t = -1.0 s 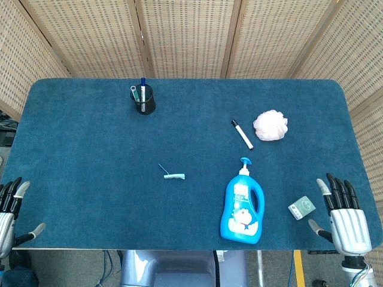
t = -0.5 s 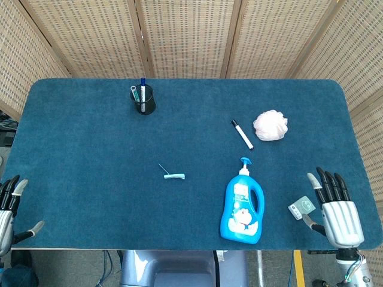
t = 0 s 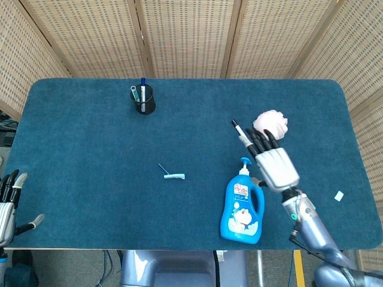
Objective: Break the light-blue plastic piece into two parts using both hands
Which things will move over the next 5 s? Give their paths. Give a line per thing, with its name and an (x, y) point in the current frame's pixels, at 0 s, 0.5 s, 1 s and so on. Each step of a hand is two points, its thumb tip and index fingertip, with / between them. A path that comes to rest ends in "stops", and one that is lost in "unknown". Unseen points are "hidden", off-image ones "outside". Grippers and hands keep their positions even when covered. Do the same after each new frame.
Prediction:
light-blue plastic bar: (174, 176) (174, 176) (174, 176) (174, 176) (174, 178) (174, 172) (180, 167) (180, 168) (177, 169) stops
left robot hand: (43, 215)/(26, 174) (43, 213)/(25, 172) (42, 212)/(24, 171) (41, 211)/(22, 170) (41, 210)/(23, 170) (41, 193)/(18, 153) (73, 172)/(65, 130) (105, 171)/(110, 129) (137, 174)/(147, 140) (154, 172)/(160, 153) (161, 168)/(166, 155)
right robot hand: (252, 179)/(240, 136) (205, 184)/(193, 154) (185, 184)/(176, 163) (181, 182)/(174, 166) (180, 180)/(175, 171) (182, 174)/(178, 166) (188, 169)/(184, 161) (187, 169)/(184, 162) (184, 170)/(182, 163) stops

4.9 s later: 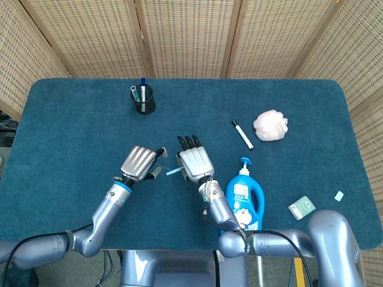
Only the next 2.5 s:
light-blue plastic bar: (176, 170) (178, 169) (181, 167) (189, 164) (188, 167) (188, 169)
thin light-blue strip: (163, 166) (165, 166) (164, 166) (142, 161) (132, 168) (130, 171)
left robot hand: (160, 168)/(166, 154) (166, 169)/(169, 161) (165, 167)/(166, 163) (142, 161)/(144, 157) (112, 164)/(114, 135) (83, 167)/(80, 126)
right robot hand: (183, 171)/(181, 164) (186, 170)/(183, 163) (189, 169)/(186, 161) (196, 166)/(193, 158) (196, 173)/(189, 149) (209, 167)/(200, 131)

